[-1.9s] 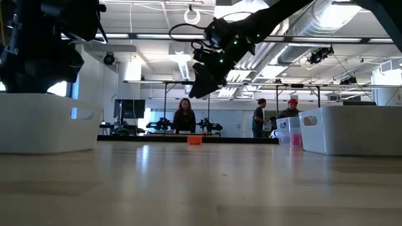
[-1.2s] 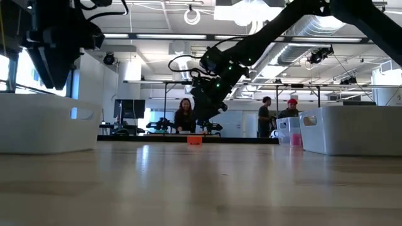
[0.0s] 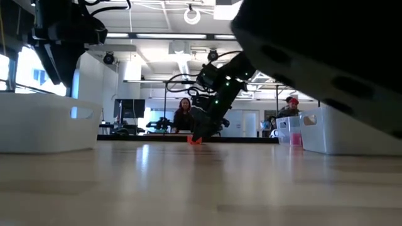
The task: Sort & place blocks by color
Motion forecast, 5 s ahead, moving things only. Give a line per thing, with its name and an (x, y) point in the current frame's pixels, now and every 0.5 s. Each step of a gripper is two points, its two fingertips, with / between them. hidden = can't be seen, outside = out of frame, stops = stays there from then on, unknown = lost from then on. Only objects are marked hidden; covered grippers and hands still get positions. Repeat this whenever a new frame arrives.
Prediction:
orange block: (195, 139) (195, 139) (193, 139) (197, 138) (212, 124) (243, 103) (287, 91) (309, 95) (321, 103) (329, 108) hidden
robot's left gripper: (62, 86)/(71, 89) (62, 87)/(71, 89) (62, 87)/(71, 89) (62, 87)/(71, 89) (71, 87)/(79, 89) (110, 85)/(113, 79) (149, 69)/(150, 57) (157, 59)/(159, 49) (139, 52)/(138, 39) (121, 60)/(117, 48) (113, 49)/(104, 37)
robot's right gripper: (193, 140)/(200, 141) (194, 141)/(199, 141) (193, 140)/(198, 140) (193, 139)/(196, 140) (211, 124)/(213, 124) (239, 99)/(240, 101) (288, 87)/(289, 90) (324, 102)/(326, 106) (330, 108)/(334, 114) (331, 102)/(336, 111) (328, 94)/(332, 103)

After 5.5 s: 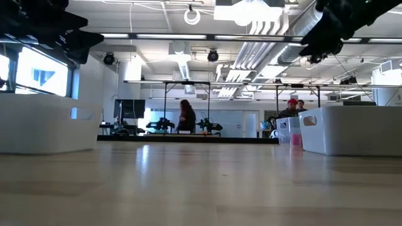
robot's left gripper: (105, 40)/(92, 28) (106, 40)/(93, 31) (109, 43)/(99, 37) (107, 46)/(94, 39) (106, 41)/(93, 33) (112, 40)/(106, 31) (113, 62)/(111, 58) (113, 70)/(110, 67) stops
robot's right gripper: (299, 48)/(299, 57) (320, 24)/(313, 39) (318, 42)/(309, 54) (315, 59)/(307, 70) (313, 60)/(307, 72) stops

